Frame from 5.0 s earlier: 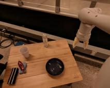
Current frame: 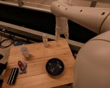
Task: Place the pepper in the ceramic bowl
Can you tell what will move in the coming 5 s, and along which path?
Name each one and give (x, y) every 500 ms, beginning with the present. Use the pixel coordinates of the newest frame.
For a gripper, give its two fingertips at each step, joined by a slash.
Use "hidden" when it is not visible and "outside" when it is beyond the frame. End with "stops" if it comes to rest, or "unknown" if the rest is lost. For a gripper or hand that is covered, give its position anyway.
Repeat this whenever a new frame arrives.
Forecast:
robot's right gripper: (57, 42)/(68, 41) (53, 43)/(64, 41) (49, 44)/(60, 42) (47, 45)/(57, 42) (44, 46)/(54, 43) (37, 50)/(47, 47) (30, 50)/(40, 46) (28, 52)/(38, 48) (28, 53)/(39, 49) (27, 54)/(37, 50) (26, 55)/(36, 51)

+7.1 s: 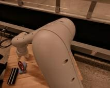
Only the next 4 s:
robot's right gripper: (18, 62)/(28, 57) (16, 62)/(28, 57) (15, 62)/(29, 57) (16, 64)/(29, 58) (16, 66)/(29, 61) (15, 71)/(28, 66) (16, 69)/(29, 64) (15, 71)/(27, 65) (18, 69)/(26, 66)

